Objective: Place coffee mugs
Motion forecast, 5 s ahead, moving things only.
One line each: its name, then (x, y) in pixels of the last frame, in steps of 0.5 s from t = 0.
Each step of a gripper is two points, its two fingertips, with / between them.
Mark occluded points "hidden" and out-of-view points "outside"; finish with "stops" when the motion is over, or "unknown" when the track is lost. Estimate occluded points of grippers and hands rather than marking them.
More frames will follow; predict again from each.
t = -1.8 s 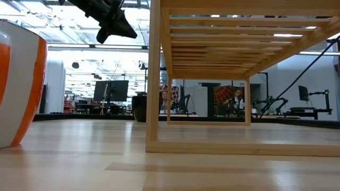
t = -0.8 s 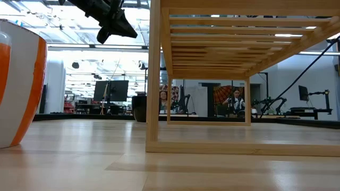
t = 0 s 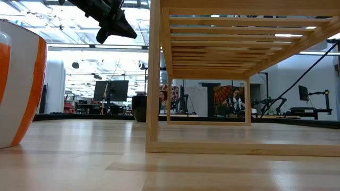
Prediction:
robot's left gripper: (136, 36)/(136, 36) (135, 37)/(135, 37) (135, 38)/(135, 38) (135, 38)/(135, 38) (134, 40)/(134, 40) (134, 40)/(134, 40) (134, 40)/(134, 40) (134, 40)/(134, 40) (124, 18)/(123, 15) (93, 1)/outside (61, 68)/(17, 57)
robot's right gripper: (252, 6)/(258, 18) (240, 2)/(245, 15) (239, 18)/(239, 18) (240, 23)/(240, 23) (233, 25)/(233, 26) (230, 21)/(230, 21) outside outside outside/(258, 1) outside outside

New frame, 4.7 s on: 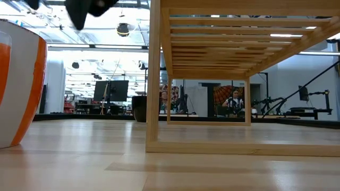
orange and white striped mug: (19, 83) (17, 74) (14, 57) hidden hidden hidden hidden hidden hidden hidden hidden
robot's left gripper: (81, 26)/(42, 8) (54, 84)/(10, 76) (27, 74)/(26, 74) outside outside outside outside outside outside outside outside
robot's right gripper: outside outside outside outside outside/(258, 1) outside outside outside outside outside outside

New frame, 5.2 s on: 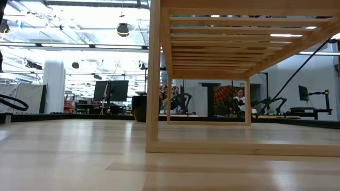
robot's left gripper: outside outside outside outside outside outside outside (152, 11)/(156, 7) (144, 74)/(144, 74) (132, 83)/(136, 82) (124, 95)/(133, 92)

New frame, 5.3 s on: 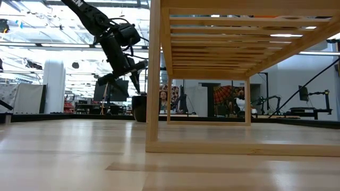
black mug: (145, 109) (145, 109) (149, 104) (126, 55) hidden hidden hidden hidden (204, 15) stops
robot's left gripper: (129, 95)/(138, 91) (132, 106)/(142, 103) (137, 104)/(137, 104) (120, 65)/(120, 64) outside outside outside outside outside outside outside

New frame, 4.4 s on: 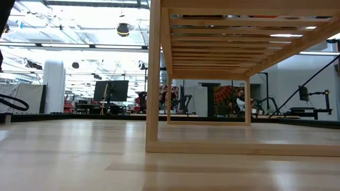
robot's left gripper: outside outside outside (98, 17)/(98, 17) (90, 27)/(90, 27) (90, 46)/(90, 46) (89, 55)/(89, 55) stops
robot's right gripper: outside outside outside outside outside outside outside (286, 12)/(286, 12) (277, 35)/(276, 35) (271, 51)/(269, 52) (271, 51)/(269, 53)

